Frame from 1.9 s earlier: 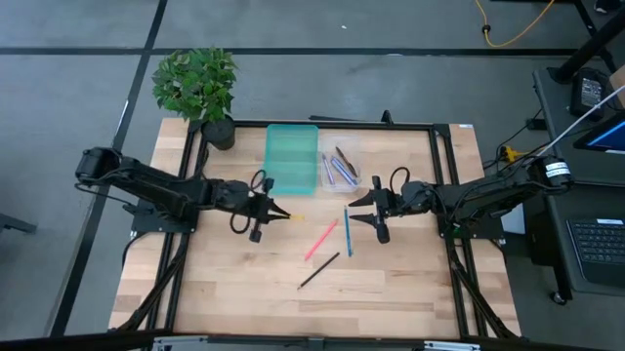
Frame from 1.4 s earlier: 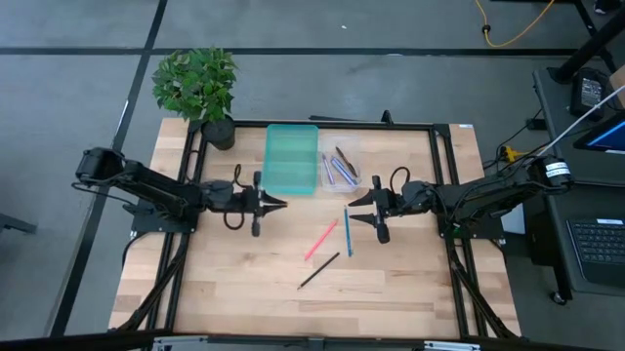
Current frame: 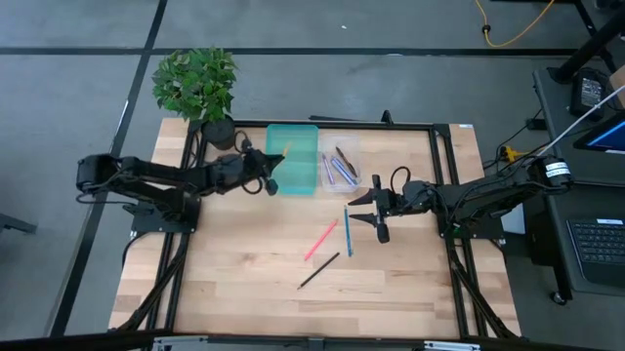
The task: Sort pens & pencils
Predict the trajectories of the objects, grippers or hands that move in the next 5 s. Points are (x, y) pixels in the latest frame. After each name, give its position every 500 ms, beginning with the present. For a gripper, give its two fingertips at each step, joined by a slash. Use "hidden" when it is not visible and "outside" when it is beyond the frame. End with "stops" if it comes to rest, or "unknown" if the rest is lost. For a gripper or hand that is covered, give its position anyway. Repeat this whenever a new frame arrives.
yellow pencil: (281, 158) (283, 156) (291, 161) (291, 162) (294, 165) stops
robot's left gripper: (284, 156)/(284, 156) (285, 155)/(285, 155) (292, 161)/(293, 162) (290, 164)/(290, 164) (294, 160)/(296, 162) (296, 150)/(297, 152) (295, 208)/(295, 208) (300, 233)/(299, 237) (314, 228)/(315, 235) (319, 237)/(320, 243) (322, 237)/(324, 243)

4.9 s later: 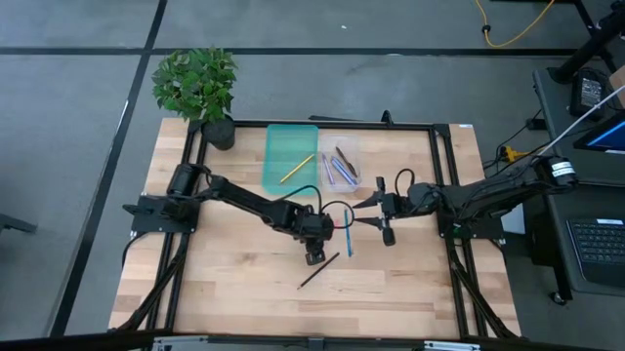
pink pencil: (321, 239) (321, 239) (321, 238) (320, 236) (320, 237) (320, 237) hidden hidden hidden (294, 199) (294, 199)
robot's left gripper: (321, 237)/(323, 243) (319, 234)/(321, 240) (319, 236)/(321, 242) (313, 237)/(315, 243) (312, 241)/(312, 243) (312, 242)/(312, 242) (303, 232)/(303, 233) (301, 229)/(301, 229) (295, 208)/(295, 208) (293, 201)/(293, 201) (293, 192)/(293, 192)
robot's right gripper: (354, 220)/(353, 208) (355, 224)/(354, 213) (358, 235)/(356, 224) (358, 235)/(356, 224) (358, 235)/(356, 224) (359, 236)/(356, 225) (361, 241)/(358, 230) (361, 240)/(359, 229) (359, 233)/(358, 222) stops

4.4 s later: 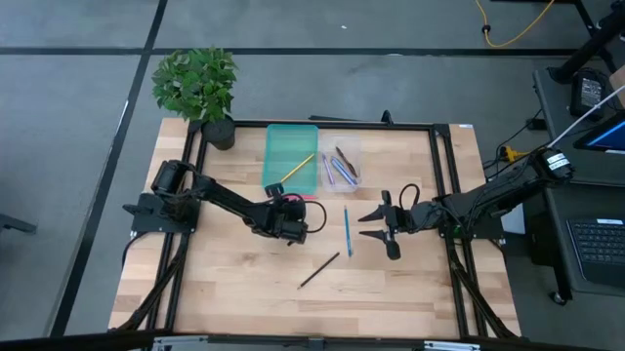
pink pencil: (294, 199) (294, 199) (294, 199) (294, 199) (295, 211) (296, 224) (297, 231) stops
robot's left gripper: (292, 202)/(292, 202) (293, 194)/(293, 194) (292, 190)/(292, 190) (292, 201)/(292, 201) (295, 226)/(295, 226) (297, 224)/(297, 224) (301, 219)/(302, 226) (295, 237)/(296, 245) (296, 233)/(296, 240) (293, 229)/(293, 237) (291, 232)/(291, 239)

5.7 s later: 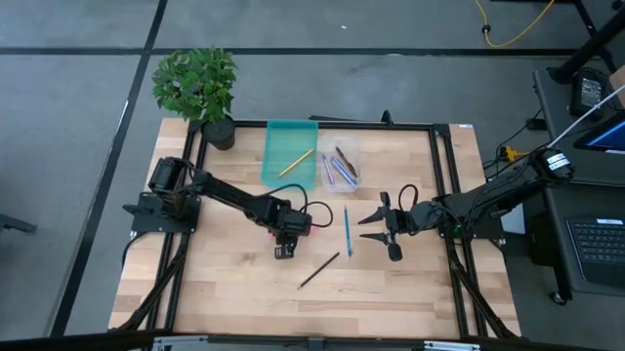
pink pencil: (293, 232) (295, 235) (295, 236) (291, 227) (288, 216) (295, 210) (294, 215) stops
robot's left gripper: (288, 236)/(288, 240) (288, 237)/(288, 238) (288, 238)/(288, 238) (289, 234)/(289, 234) (292, 228)/(292, 229) (290, 201)/(290, 201) (288, 203)/(288, 203) (291, 218)/(291, 218) (293, 208)/(293, 208) (283, 224)/(283, 224) (278, 222)/(278, 222)
robot's right gripper: (360, 236)/(358, 224) (360, 236)/(358, 224) (360, 236)/(358, 224) (360, 236)/(359, 225) (360, 236)/(359, 225) (360, 236)/(359, 225) (360, 236)/(359, 225) (360, 236)/(359, 225) (360, 236)/(359, 225) (352, 235)/(350, 224) (340, 219)/(339, 208)

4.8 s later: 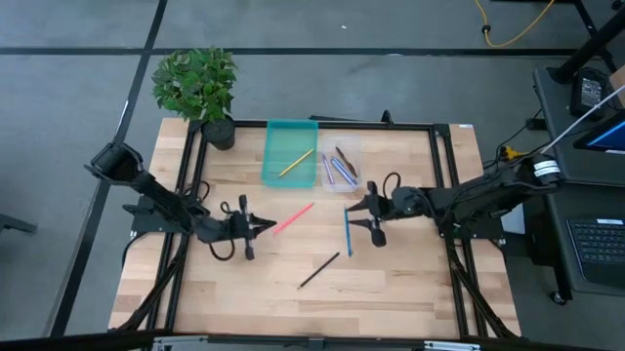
robot's left gripper: (277, 223)/(277, 223) (280, 219)/(280, 224) (277, 212)/(278, 219) (269, 204)/(270, 211) (279, 207)/(280, 214) (286, 207)/(288, 213) (289, 211)/(290, 217) (295, 214)/(297, 219) (297, 215)/(299, 220) (293, 219)/(295, 224) (290, 223)/(293, 228)
robot's right gripper: (347, 222)/(346, 211) (327, 220)/(326, 209) (311, 221)/(307, 211) (304, 219)/(299, 210) (306, 216)/(302, 207) (310, 216)/(305, 207) (324, 201)/(321, 193) (340, 201)/(338, 193) stops

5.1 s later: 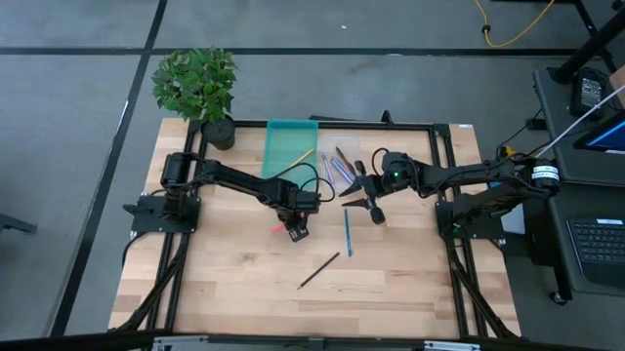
pink pencil: (293, 218) (293, 219) (293, 219) (293, 219) (293, 218) (294, 214) (295, 209) (294, 202) (292, 192) (285, 169) (282, 157)
robot's left gripper: (290, 223)/(292, 228) (289, 225)/(291, 229) (289, 225)/(291, 229) (291, 227)/(291, 227) (292, 226)/(292, 227) (292, 226)/(292, 226) (295, 216)/(295, 217) (296, 204)/(297, 204) (298, 197)/(298, 197) (286, 167)/(287, 167) (285, 153)/(285, 153)

